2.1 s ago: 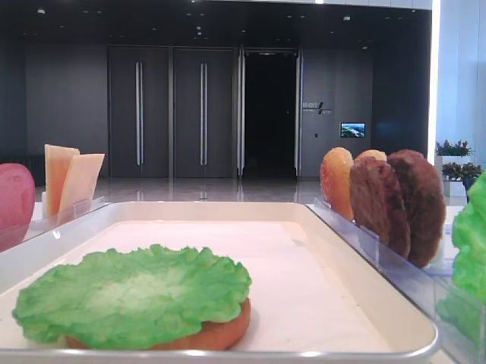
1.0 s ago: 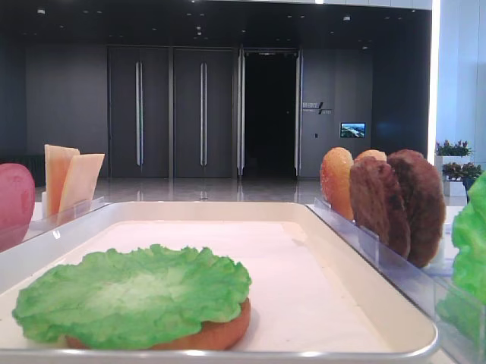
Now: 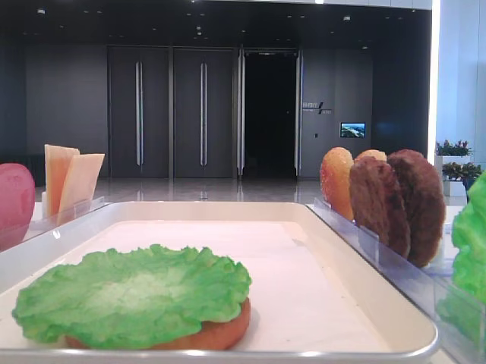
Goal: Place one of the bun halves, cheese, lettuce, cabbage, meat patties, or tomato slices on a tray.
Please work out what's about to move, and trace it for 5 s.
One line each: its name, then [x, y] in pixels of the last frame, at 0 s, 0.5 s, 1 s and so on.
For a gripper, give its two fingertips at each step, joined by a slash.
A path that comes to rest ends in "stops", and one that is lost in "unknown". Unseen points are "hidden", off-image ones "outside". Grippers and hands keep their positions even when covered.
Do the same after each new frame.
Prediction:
red tomato slice: [8, 208] [8, 208] [8, 208] [8, 208] [8, 208] [8, 208] [8, 208] [8, 208] [8, 208] [8, 201] [43, 55]
robot's left gripper: outside outside outside outside outside [29, 145]/[90, 138] [22, 170]/[82, 168] [19, 204]/[77, 205] [23, 220]/[62, 223] [22, 220]/[28, 221] [63, 80]/[70, 78]

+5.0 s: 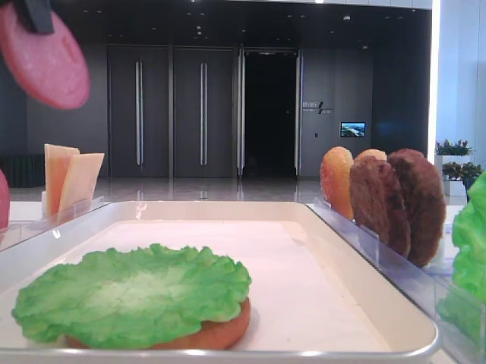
red tomato slice: [43, 55] [139, 9] [151, 52] [156, 170] [153, 217] [150, 234] [149, 236] [147, 239] [137, 259] [127, 281] [127, 281]
robot's left gripper: [63, 80]/[70, 78] [152, 10]/[158, 4] [175, 56]/[181, 47] [185, 182]/[191, 174] [183, 227]/[190, 220] [181, 249]/[188, 242] [179, 251]/[186, 244] [172, 258]/[190, 239] [137, 197]/[192, 148] [103, 125]/[156, 89] outside/[24, 90]

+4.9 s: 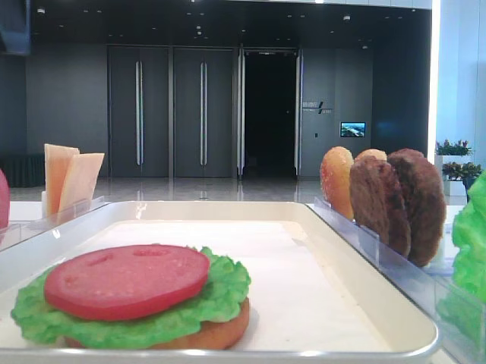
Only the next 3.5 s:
robot's left gripper: [14, 101]/[65, 85] outside outside outside outside outside outside outside

